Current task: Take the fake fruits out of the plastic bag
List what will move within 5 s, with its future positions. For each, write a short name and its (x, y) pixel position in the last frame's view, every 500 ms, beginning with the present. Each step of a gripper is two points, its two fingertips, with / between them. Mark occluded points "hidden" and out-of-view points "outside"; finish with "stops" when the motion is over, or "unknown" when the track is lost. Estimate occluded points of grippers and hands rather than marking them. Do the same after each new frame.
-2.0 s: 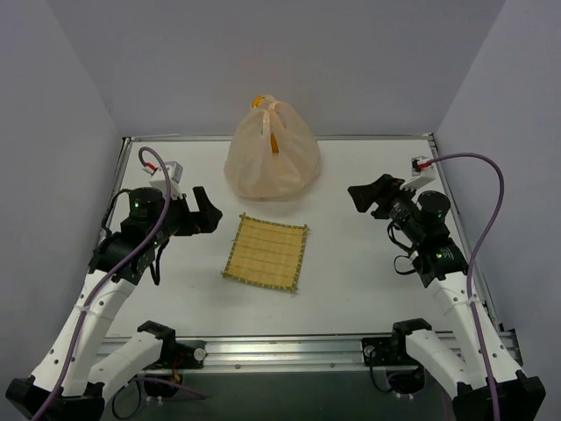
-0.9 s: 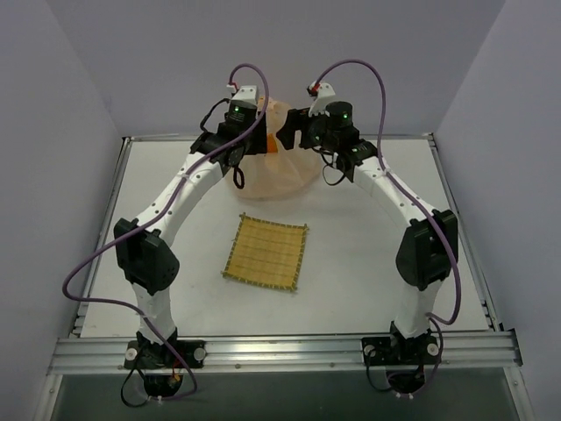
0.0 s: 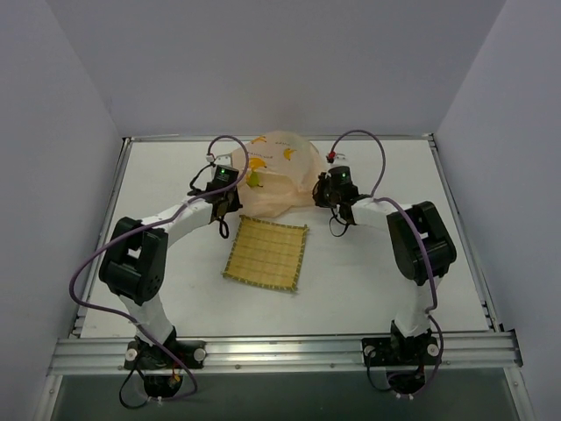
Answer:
translucent peach plastic bag: (277, 174) (282, 171) (283, 173) (284, 173) (285, 172) (290, 176) stops
yellow-green pear: (254, 179) (260, 179) (260, 177) (259, 177) (261, 179) (265, 183) (269, 187) (272, 183) (271, 188) stops
robot's left gripper: (234, 203)/(234, 203) (250, 194)/(250, 194) (233, 182)/(254, 179) (241, 187)/(245, 186) (245, 177)/(245, 177) (246, 188)/(246, 188) (251, 194)/(251, 194) (255, 186)/(255, 186) (250, 201)/(250, 201) (255, 198)/(255, 198) (250, 196)/(252, 196)
robot's right gripper: (315, 195)/(315, 195) (323, 168)/(343, 171) (294, 128)/(324, 125) (285, 138)/(309, 138) (287, 132)/(287, 132) (288, 121)/(288, 121) (304, 131)/(326, 136) (281, 167)/(282, 167) (311, 190)/(311, 190) (283, 194)/(296, 189) (278, 201)/(283, 199)

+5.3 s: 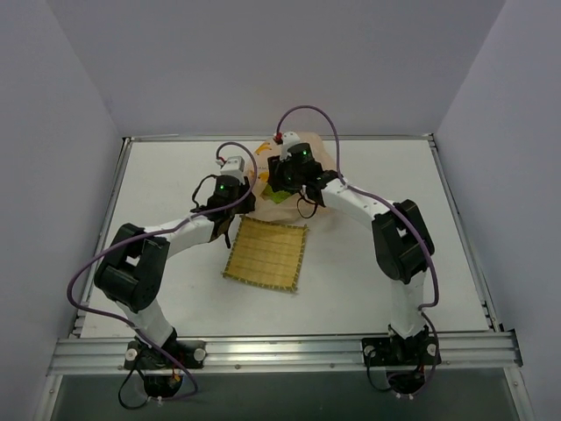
round bumpy green fruit: (280, 196) (280, 199) (280, 201) (280, 202) (280, 197) (272, 202) (265, 221) (259, 242) stops
robot's left gripper: (254, 197)/(256, 197) (249, 208)/(264, 209) (255, 211)/(255, 211) (256, 210)/(256, 210) (256, 210)/(256, 210) (255, 210)/(255, 210) (247, 205)/(247, 205) (246, 206)/(246, 206) (248, 204)/(248, 204) (252, 196)/(252, 196) (253, 199)/(253, 199)
robot's right gripper: (270, 181)/(279, 177) (272, 158)/(287, 155) (275, 196)/(290, 190) (272, 204)/(292, 197) (273, 195)/(287, 191) (270, 192)/(284, 187) (245, 250)/(258, 243) (253, 235)/(270, 227) (271, 196)/(280, 193) (282, 179)/(299, 170) (286, 183)/(300, 176)

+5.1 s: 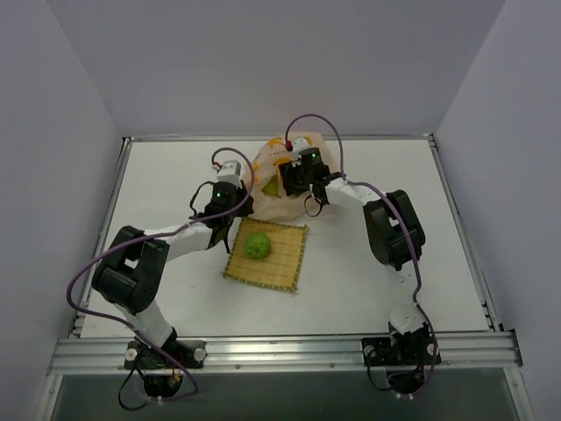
translucent peach plastic bag: (289, 177) (290, 176) (294, 176) (295, 175) (292, 176) (287, 174) (278, 171) (274, 170) (278, 170) (279, 162) (280, 158)
orange and green mango: (292, 181) (287, 178) (287, 223) (285, 244) stops
yellow-green pear: (271, 185) (272, 184) (272, 182) (273, 182) (271, 182) (267, 182) (262, 180) (260, 178) (263, 174) (264, 176) (266, 229)
robot's left gripper: (253, 198)/(253, 198) (254, 196)/(254, 196) (255, 197)/(255, 197) (254, 201)/(254, 201) (253, 197)/(253, 197) (250, 196)/(250, 196) (247, 197)/(247, 197) (244, 198)/(244, 198) (244, 197)/(244, 197) (245, 177)/(245, 177) (244, 174)/(245, 173)
robot's right gripper: (285, 185)/(299, 179) (276, 179)/(290, 174) (280, 238)/(295, 230) (276, 248)/(297, 238) (279, 189)/(282, 188) (268, 181)/(287, 173) (247, 183)/(267, 174) (241, 172)/(251, 169) (254, 178)/(266, 175) (258, 182)/(270, 178) (259, 233)/(272, 224)

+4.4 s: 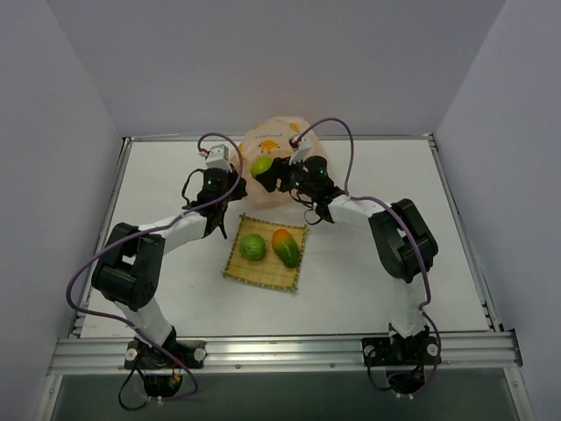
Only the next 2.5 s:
yellow-green pear: (264, 168) (266, 222) (270, 258) (275, 268) (278, 269) (280, 270)
robot's left gripper: (246, 181)/(246, 181) (244, 174)/(245, 173) (243, 174)/(246, 173) (231, 187)/(254, 182) (213, 177)/(239, 170) (168, 197)/(200, 191)
robot's right gripper: (257, 177)/(269, 174) (258, 221)/(271, 214) (267, 277)/(279, 267) (262, 284)/(280, 269) (257, 268)/(280, 248) (323, 208)/(355, 201)

